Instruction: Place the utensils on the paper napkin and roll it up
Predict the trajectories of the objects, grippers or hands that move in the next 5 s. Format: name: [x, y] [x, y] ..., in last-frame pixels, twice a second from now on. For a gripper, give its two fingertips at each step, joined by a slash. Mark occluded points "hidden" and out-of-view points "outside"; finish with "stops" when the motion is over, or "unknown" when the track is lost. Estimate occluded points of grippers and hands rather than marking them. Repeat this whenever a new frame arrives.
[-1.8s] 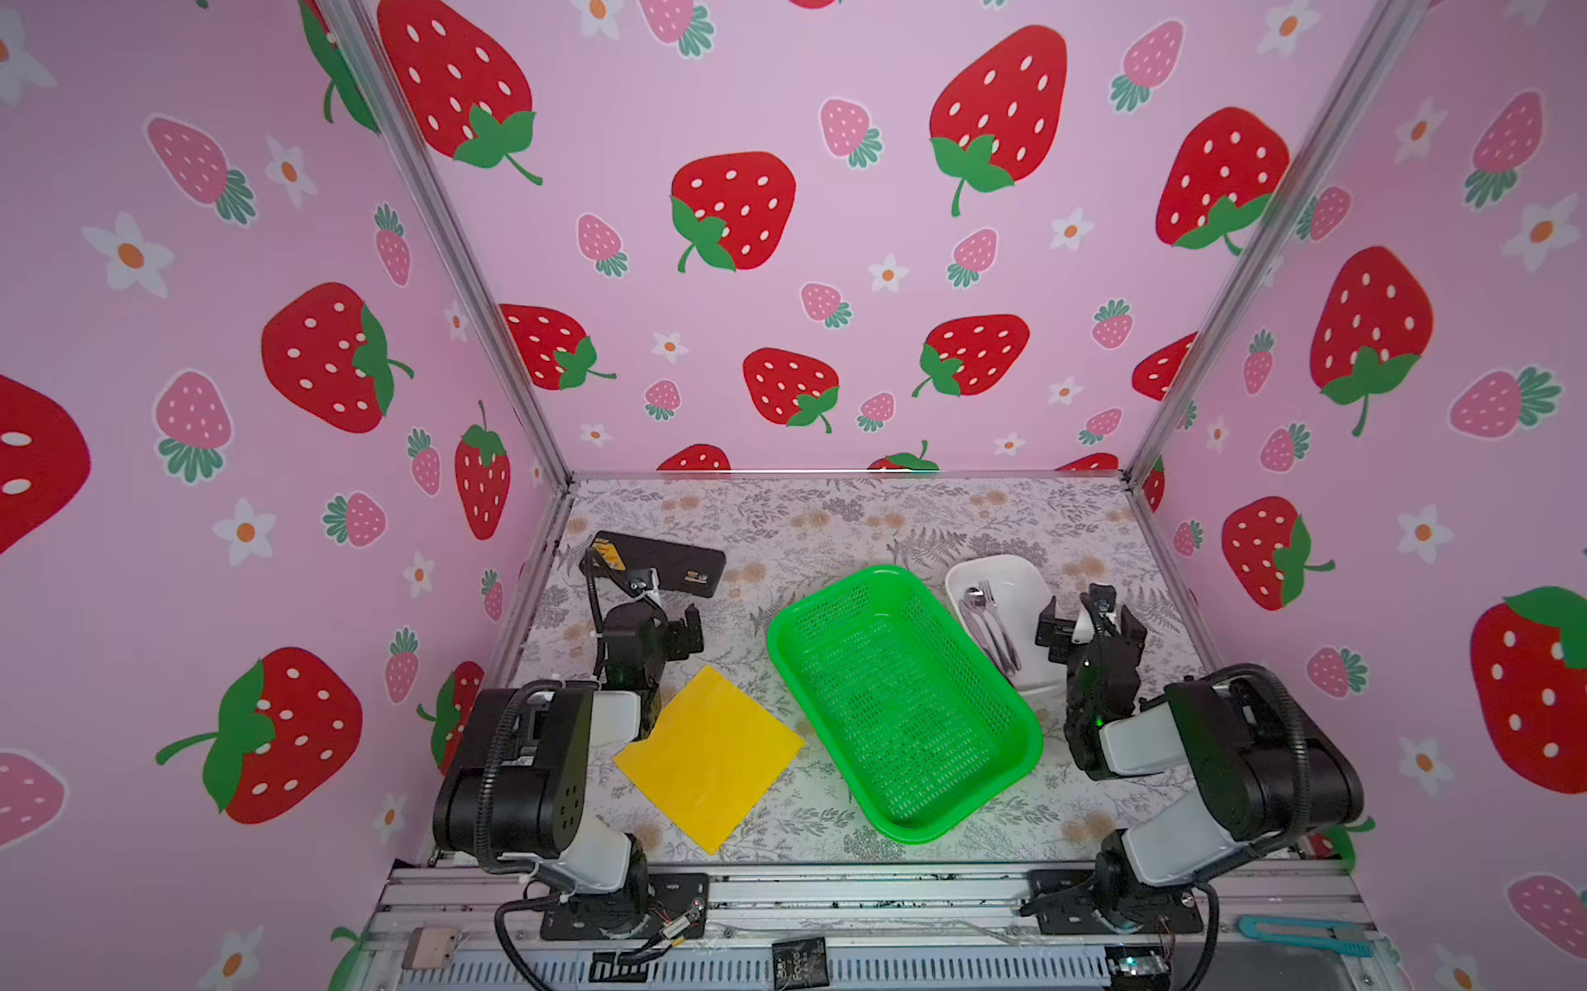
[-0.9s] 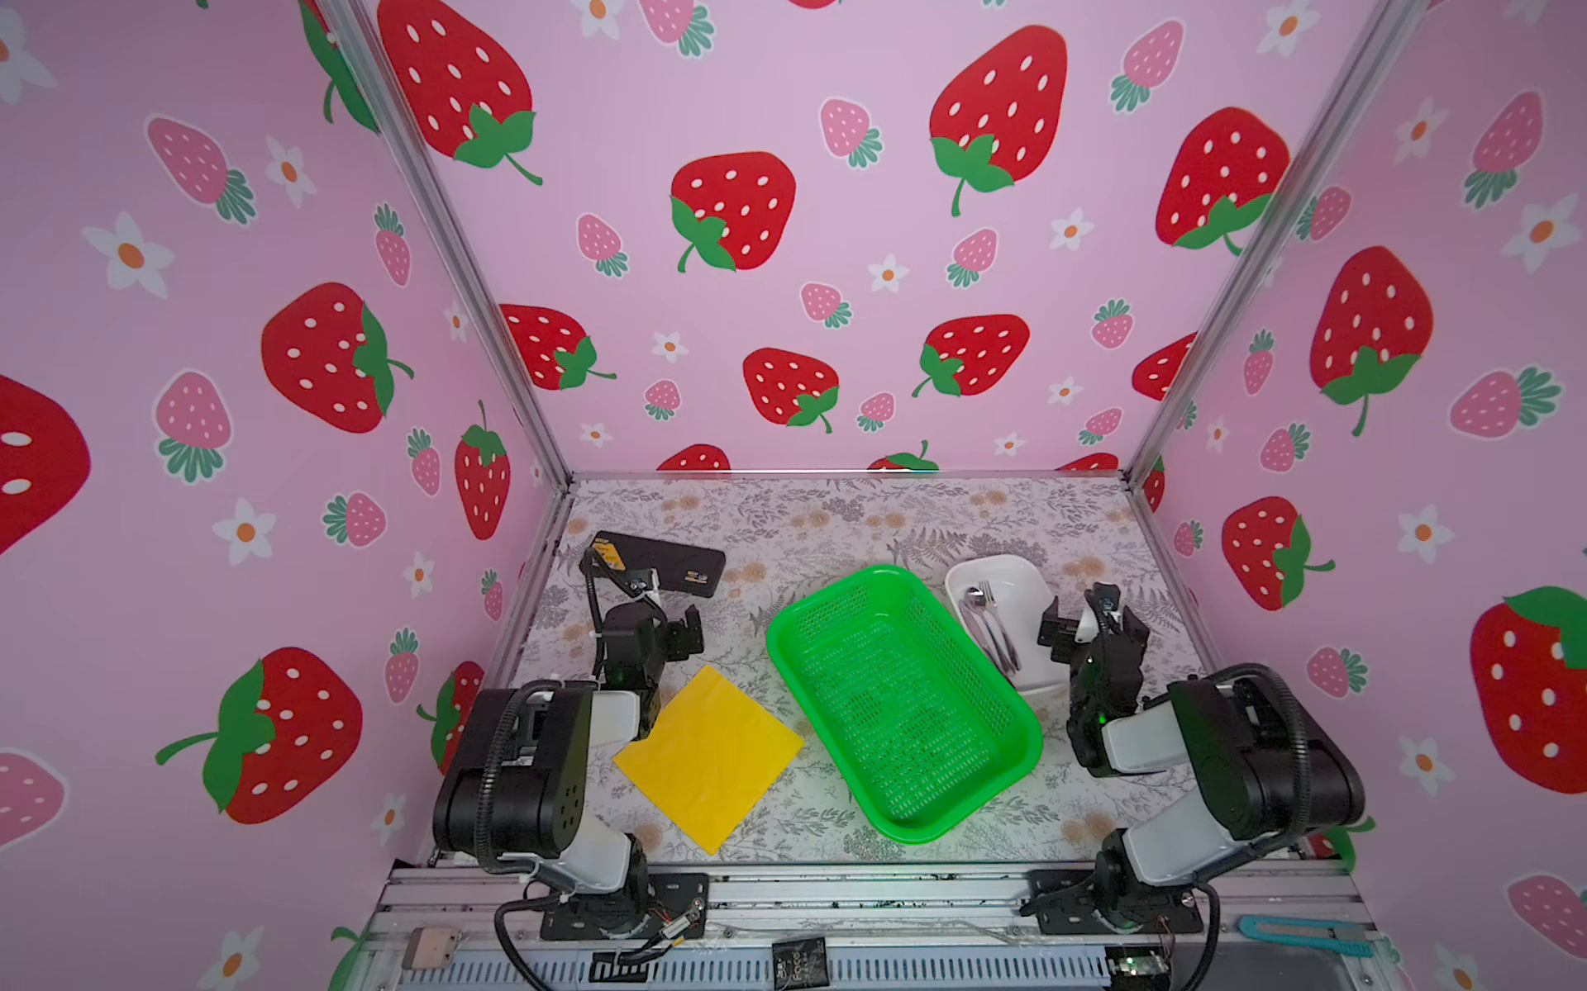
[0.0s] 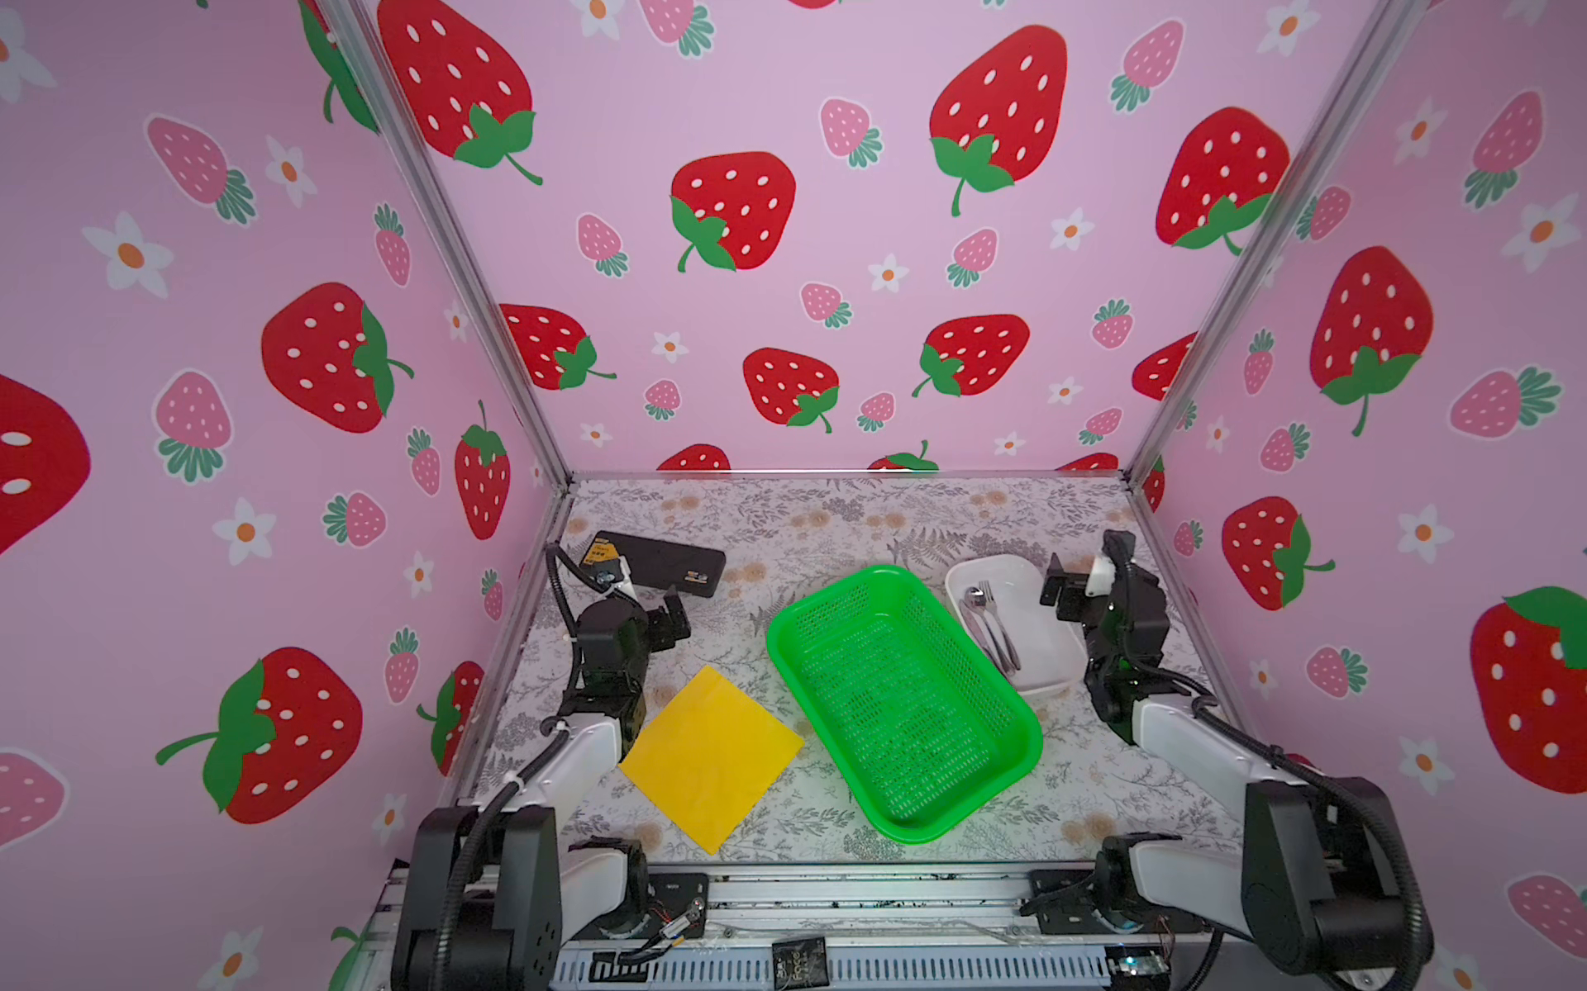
green plastic basket: [903, 701] [903, 701] [891, 708] [864, 636] [828, 587] [788, 557] [766, 545] stops
yellow paper napkin: [709, 756] [709, 756] [709, 756] [709, 756] [709, 756] [709, 756] [709, 756] [709, 757] [734, 753] [793, 741] [828, 732]
robot's left gripper: [613, 604]/[671, 590] [666, 623]/[701, 599] [717, 658]/[753, 638] [704, 655]/[744, 635] [683, 673]/[728, 649] [682, 685]/[726, 659] [687, 695]/[726, 671] [728, 731]/[764, 718] [767, 755]/[801, 750] [867, 732]/[903, 735] [831, 692]/[870, 692]
robot's right gripper: [1057, 551]/[1121, 560] [965, 594]/[987, 591] [941, 650]/[950, 647] [932, 611]/[939, 611] [897, 542]/[903, 544] [845, 532]/[853, 537] [810, 532]/[823, 540] [862, 528]/[882, 538] [939, 571]/[965, 582] [978, 608]/[1011, 629] [922, 661]/[936, 665]

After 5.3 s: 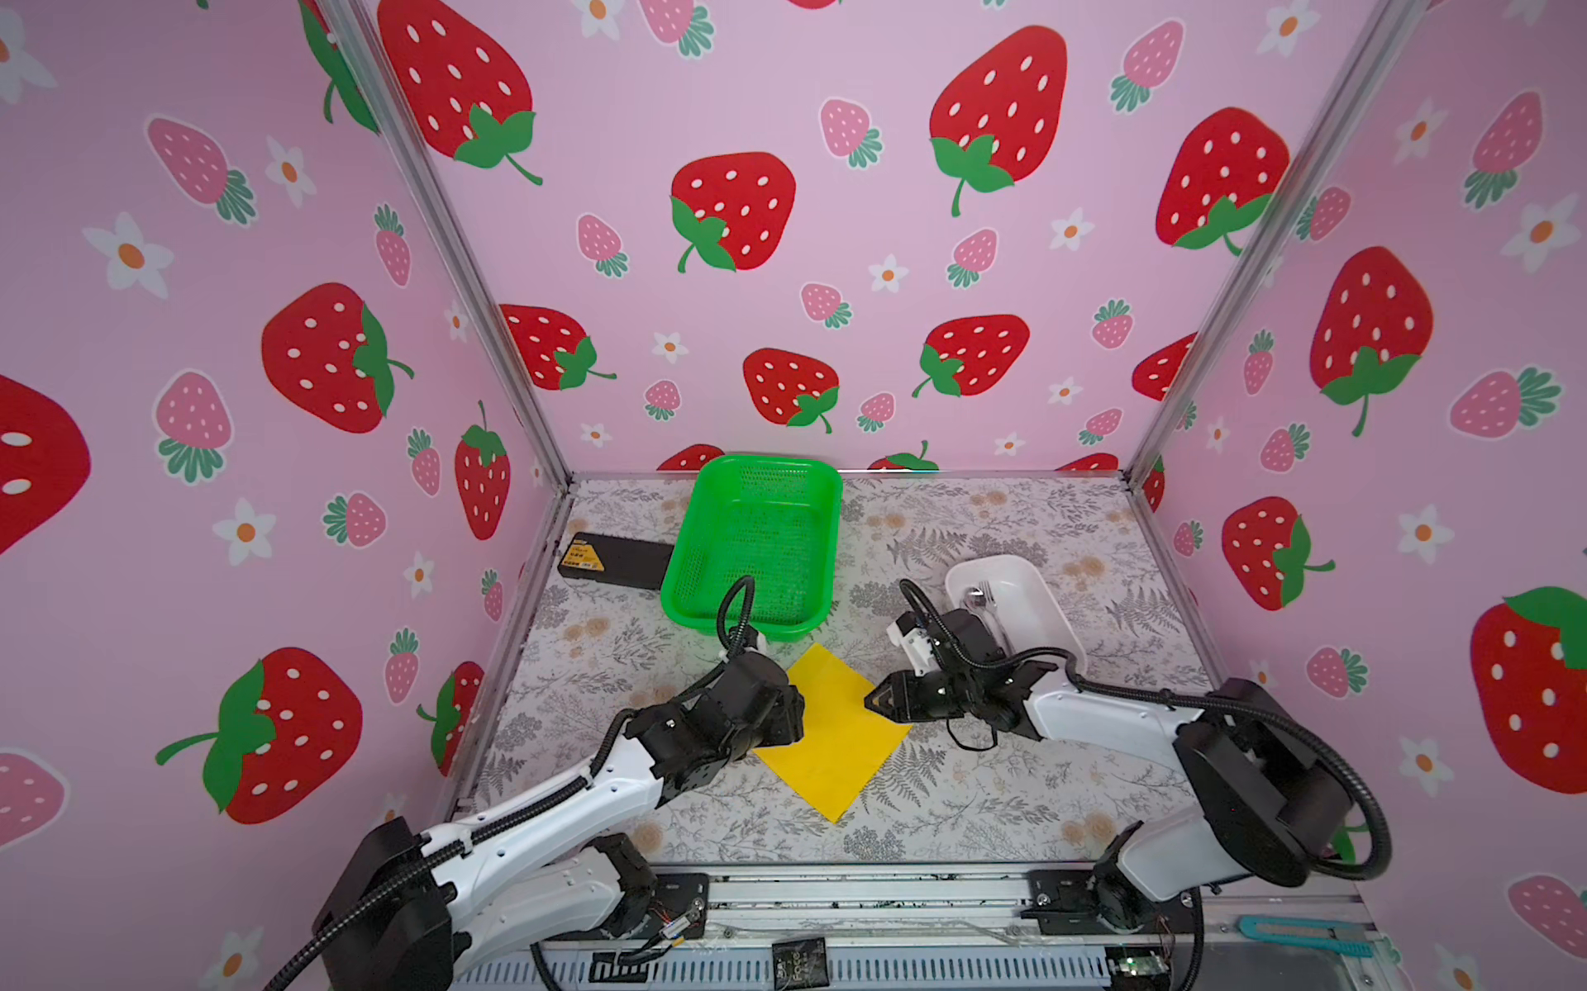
yellow paper napkin: [828, 731] [855, 718] [874, 712] stops
robot's left gripper: [762, 706]/[802, 702] [770, 721]/[808, 719] [808, 714]/[835, 714] [819, 729]/[840, 730] [821, 743]/[842, 744] [810, 686]/[839, 686] [774, 642]/[803, 641] [781, 617]/[809, 619] [785, 618]/[813, 620] [844, 662]/[877, 667] [839, 660]/[875, 665]
robot's right gripper: [865, 699]/[877, 700] [881, 704]/[890, 705] [910, 694]/[920, 695] [914, 712]/[924, 713] [923, 694]/[936, 695] [995, 620]/[1010, 625] [995, 628]/[1012, 634] [1000, 628]/[1018, 634] [1018, 618]/[1038, 623] [1001, 614]/[1011, 615] [1005, 619]/[1011, 619]

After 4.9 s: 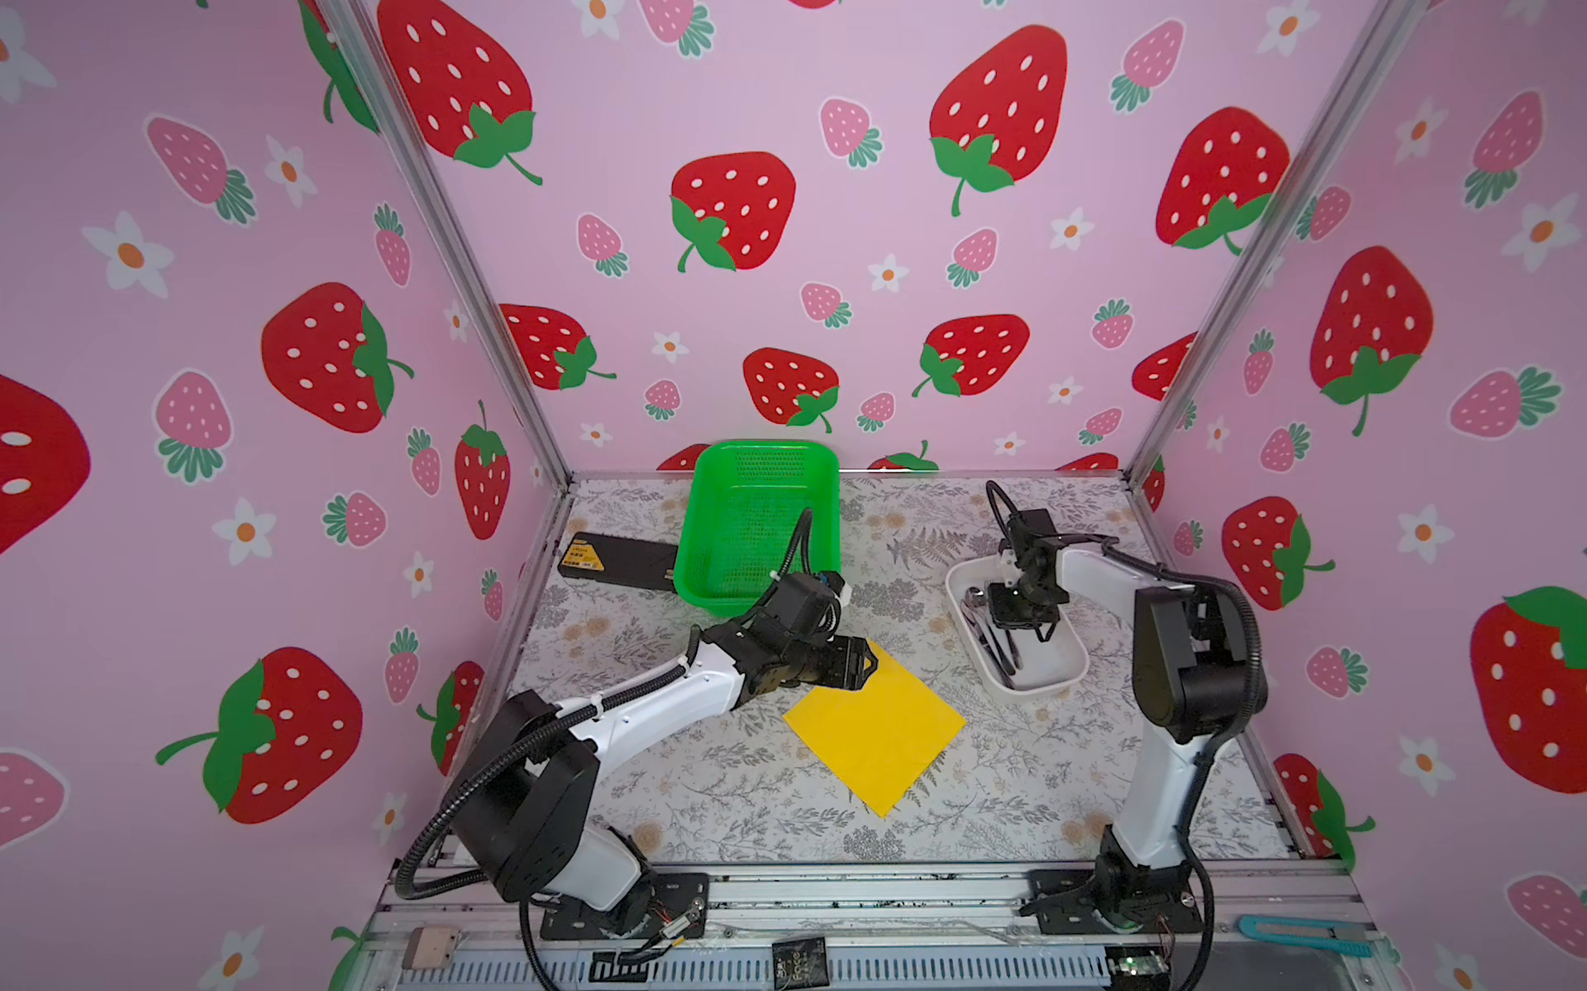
metal fork: [1002, 624] [1007, 624] [1017, 627] [1019, 607] [942, 666] [915, 699] [904, 700] stops
robot's left gripper: [841, 661]/[876, 665] [832, 653]/[869, 659] [813, 649]/[850, 654] [823, 690]/[853, 695] [825, 726]/[849, 728] [833, 730]/[854, 728] [822, 715]/[850, 714] [804, 705]/[833, 705] [801, 704]/[832, 704] [791, 696]/[829, 696] [780, 681]/[834, 685]
robot's right gripper: [1001, 619]/[1008, 619] [1005, 622]/[1009, 622] [1015, 621]/[1017, 621] [1010, 592]/[1012, 593] [930, 654]/[932, 654] [905, 690]/[907, 690] [894, 699]/[895, 699] [886, 694]/[890, 694] [886, 693]/[891, 694] [885, 687]/[892, 688] [954, 611]/[966, 614]

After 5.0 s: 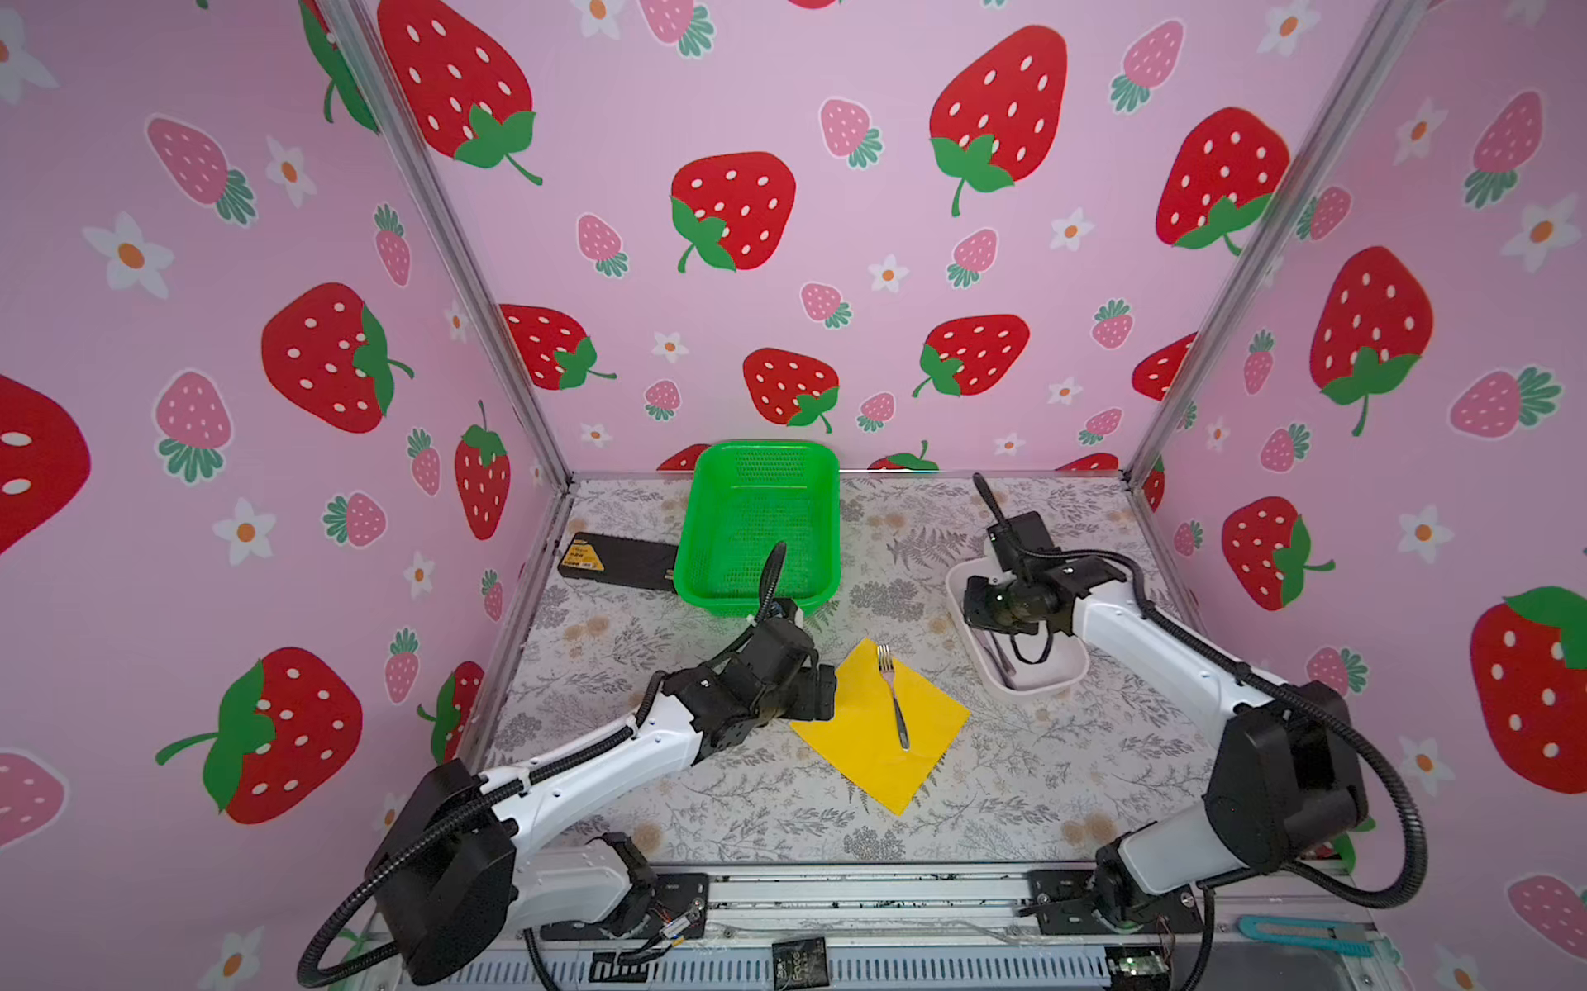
metal spoon: [989, 627] [989, 627] [991, 628] [996, 629] [996, 629] [995, 630] [999, 640] [1002, 644] [1007, 638] [960, 638] [902, 677]
robot's left gripper: [780, 678]/[834, 683] [801, 650]/[858, 656] [809, 649]/[867, 648] [812, 644]/[872, 643] [793, 627]/[855, 637] [795, 636]/[854, 646] [798, 640]/[856, 648] [798, 644]/[856, 648] [799, 642]/[857, 645] [796, 649]/[853, 654] [778, 664]/[835, 671]
robot's right gripper: [964, 609]/[975, 613] [989, 618]/[1000, 619] [981, 614]/[990, 614] [991, 617]/[996, 617] [991, 620]/[997, 620] [991, 618]/[993, 618] [993, 627]/[1000, 627] [998, 627]/[1000, 627] [1003, 629]/[1005, 629] [974, 597]/[975, 597] [877, 673]/[878, 673]

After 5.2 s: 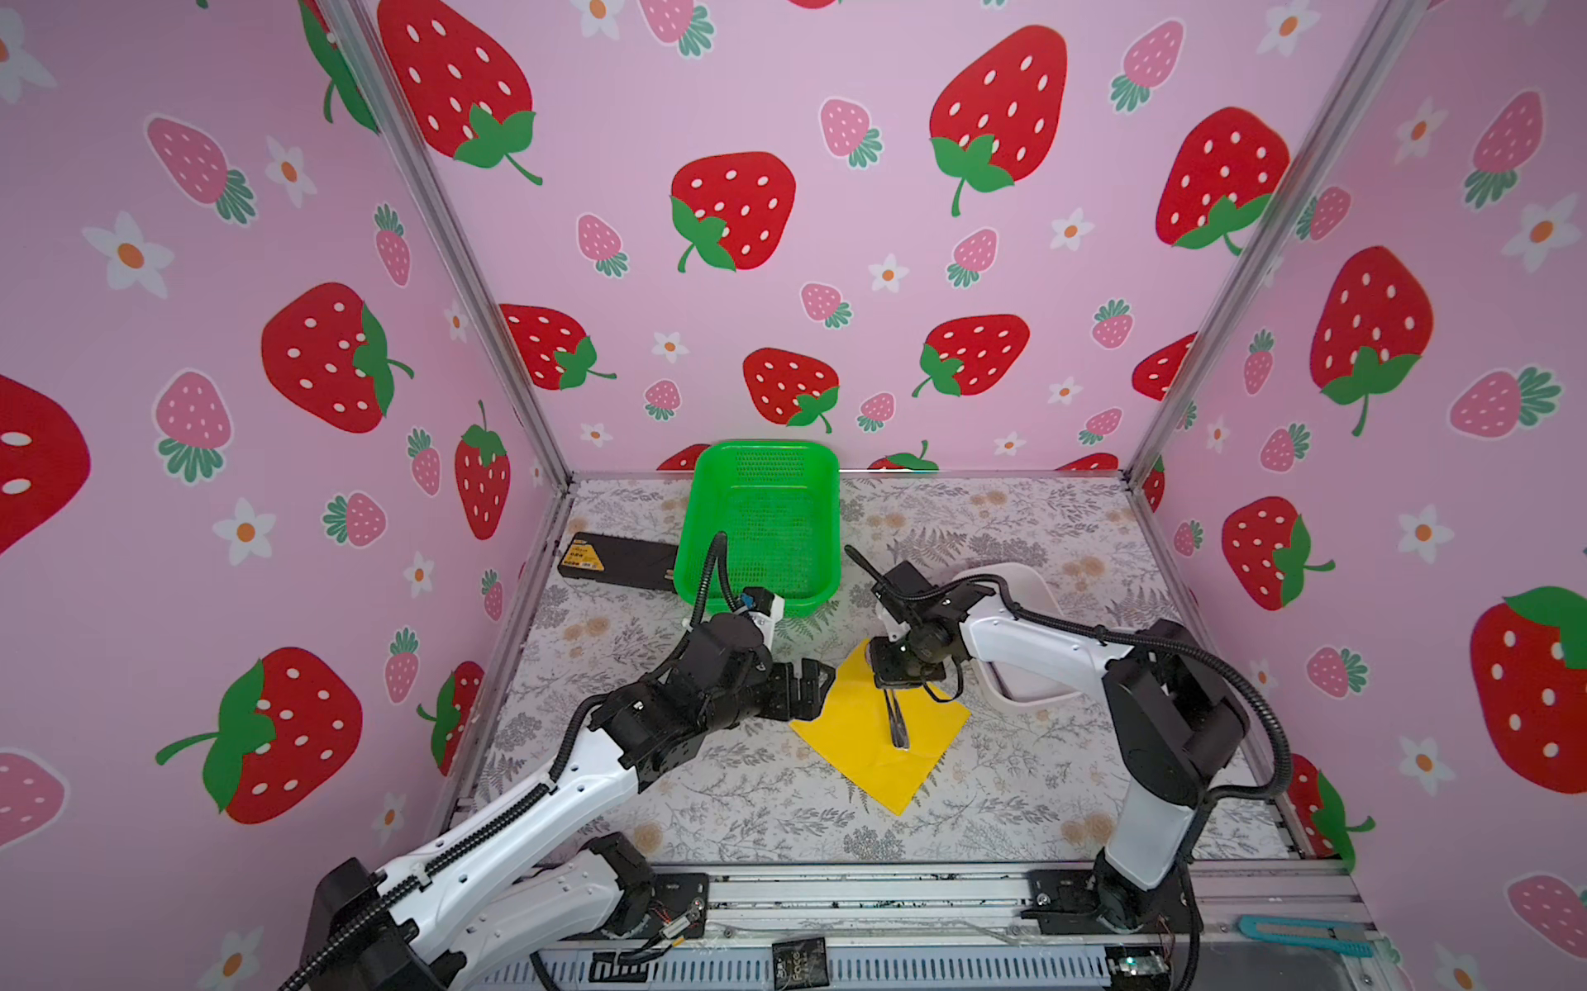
robot's left gripper: [775, 667]/[832, 674] [774, 668]/[831, 675] [772, 668]/[830, 674] [772, 669]/[830, 676] [804, 675]/[859, 681] [877, 656]/[934, 665] [891, 646]/[950, 656] [891, 641]/[950, 652] [883, 639]/[942, 650] [874, 640]/[934, 653] [872, 630]/[933, 643]
robot's right gripper: [878, 678]/[879, 678] [874, 681]/[875, 681] [872, 683]/[877, 683] [882, 669]/[887, 669] [1000, 620]/[1014, 624] [986, 648]/[1001, 651] [979, 652]/[993, 654] [996, 648]/[1004, 648] [996, 649]/[1010, 650] [1000, 661]/[1019, 663] [1004, 662]/[1024, 664]

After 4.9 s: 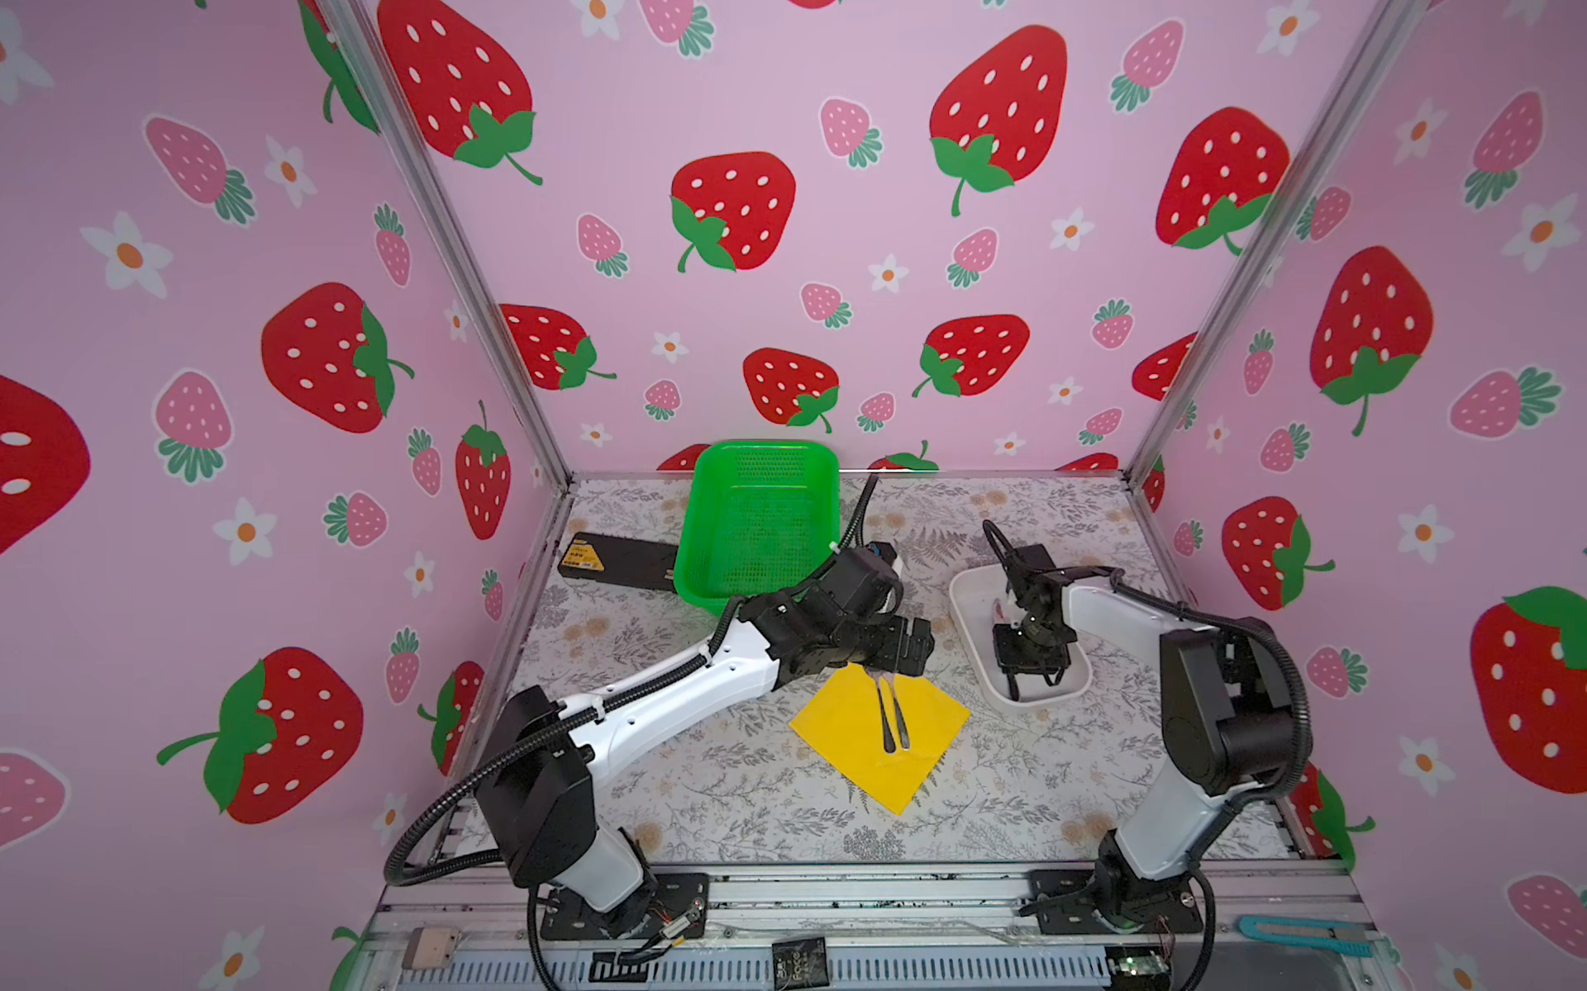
metal knife: [1007, 652] [1007, 652] [1007, 652] [1007, 652] [1007, 652] [1007, 651] [1011, 648] [1014, 645] [1000, 628] [932, 660] [880, 691]
robot's left gripper: [872, 633]/[932, 647] [870, 628]/[930, 640] [853, 630]/[912, 640] [855, 632]/[914, 641] [854, 633]/[912, 641] [853, 632]/[911, 640] [852, 630]/[910, 638] [852, 632]/[910, 639] [846, 637]/[904, 642] [815, 656]/[873, 658] [780, 659]/[837, 656]
robot's right gripper: [1004, 663]/[1023, 665] [1007, 650]/[1026, 653] [1005, 645]/[1024, 647] [998, 653]/[1010, 655] [1005, 656]/[1013, 657] [1002, 662]/[1010, 663] [1004, 656]/[1009, 656] [1012, 648]/[1016, 649] [1005, 620]/[1010, 621] [921, 664]/[925, 664] [870, 698]/[874, 698]

